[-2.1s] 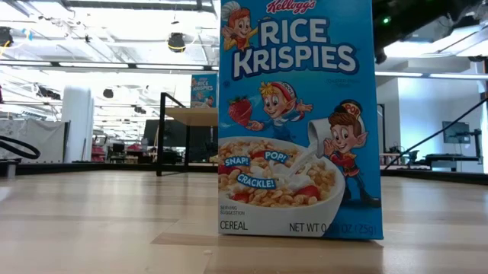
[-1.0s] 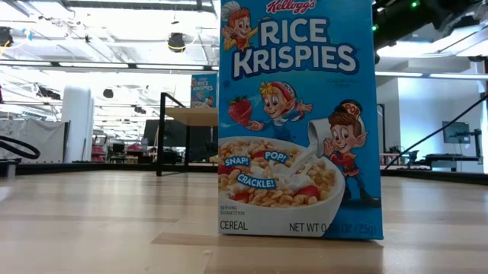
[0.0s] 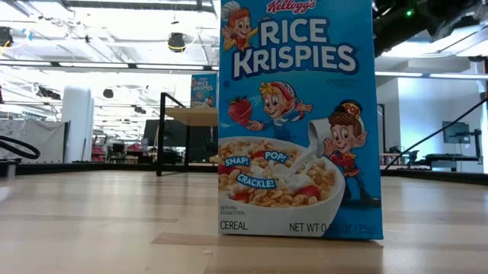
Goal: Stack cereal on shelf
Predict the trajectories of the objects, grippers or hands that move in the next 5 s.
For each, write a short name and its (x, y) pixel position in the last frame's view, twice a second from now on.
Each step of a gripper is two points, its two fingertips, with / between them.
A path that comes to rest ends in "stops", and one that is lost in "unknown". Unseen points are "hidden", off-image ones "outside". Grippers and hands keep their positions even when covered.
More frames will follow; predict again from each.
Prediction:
robot's right gripper: (307, 86)/(317, 86) (308, 90)/(320, 89) (314, 91)/(326, 90) (317, 93)/(329, 92) (321, 87)/(332, 86) (320, 90)/(331, 91) stops

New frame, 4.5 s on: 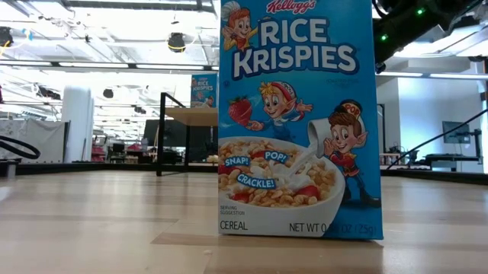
robot's right gripper: (320, 91)/(331, 92) (319, 91)/(331, 92) (325, 94)/(343, 96) (332, 74)/(347, 81) (342, 48)/(352, 62) (327, 38)/(337, 56) (314, 63)/(327, 77) (311, 84)/(327, 92) (316, 94)/(333, 99) (317, 94)/(336, 97) (326, 83)/(344, 89)

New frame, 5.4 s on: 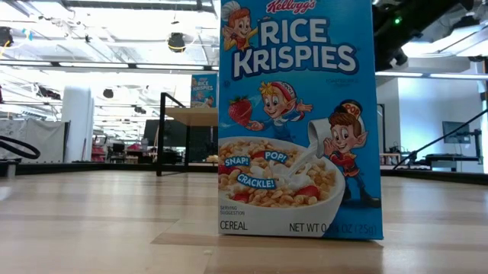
robot's right gripper: (330, 81)/(350, 85) (323, 77)/(343, 82) (318, 70)/(339, 78) (314, 63)/(334, 74) (315, 68)/(336, 77) (320, 76)/(339, 83) (320, 67)/(336, 78) (313, 64)/(330, 77) (309, 74)/(328, 85) (309, 74)/(328, 85) (312, 45)/(323, 65)

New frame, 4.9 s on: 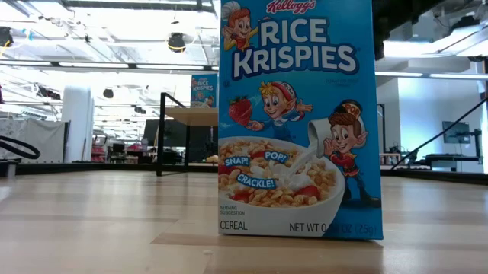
robot's left gripper: outside outside outside outside outside outside outside outside (274, 75)/(272, 21) (275, 82)/(278, 39) (281, 68)/(283, 29)
robot's right gripper: (310, 52)/(324, 70) (318, 12)/(323, 44) (326, 1)/(327, 37) (318, 12)/(323, 44) (313, 22)/(321, 49) (313, 21)/(321, 49) (314, 22)/(321, 50) (316, 24)/(323, 51) (321, 20)/(325, 49) (324, 17)/(326, 48) (326, 22)/(328, 51)

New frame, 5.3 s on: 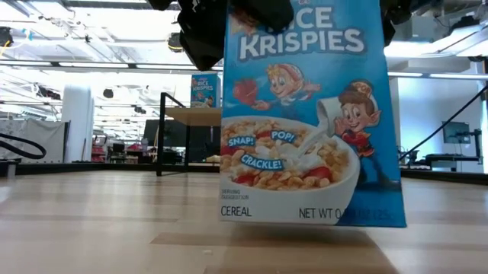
blue Rice Krispies cereal box: (308, 102) (234, 21) (206, 17) (203, 52) (199, 78) (201, 86) stops
robot's left gripper: (286, 61)/(289, 23) outside outside (200, 39)/(200, 37) (195, 63)/(194, 60) (197, 78)/(196, 76) (195, 80)/(194, 78) (191, 84)/(191, 81) (188, 75)/(188, 72) (177, 69)/(177, 62) (180, 70)/(181, 64)
robot's right gripper: (327, 24)/(328, 53) (332, 17)/(330, 49) (335, 14)/(332, 47) (333, 17)/(330, 47) (315, 33)/(321, 56) (309, 43)/(319, 63) stops

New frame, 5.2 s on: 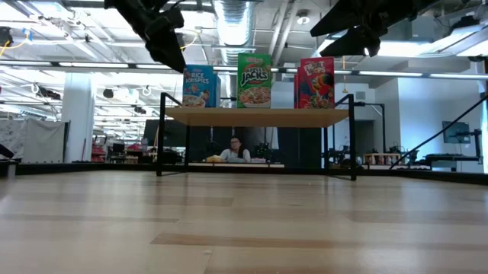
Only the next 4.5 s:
robot's left gripper: (183, 70)/(184, 65) (183, 81)/(185, 77) (173, 61)/(173, 55) (160, 47)/(154, 31) (126, 23)/outside outside outside outside outside outside
robot's right gripper: (309, 42)/(320, 63) (309, 43)/(319, 63) (309, 42)/(319, 63) (309, 42)/(319, 63) (309, 42)/(320, 63) (309, 42)/(320, 63) (309, 40)/(319, 64) (309, 38)/(319, 65) (309, 37)/(319, 65) (314, 29)/(321, 60)

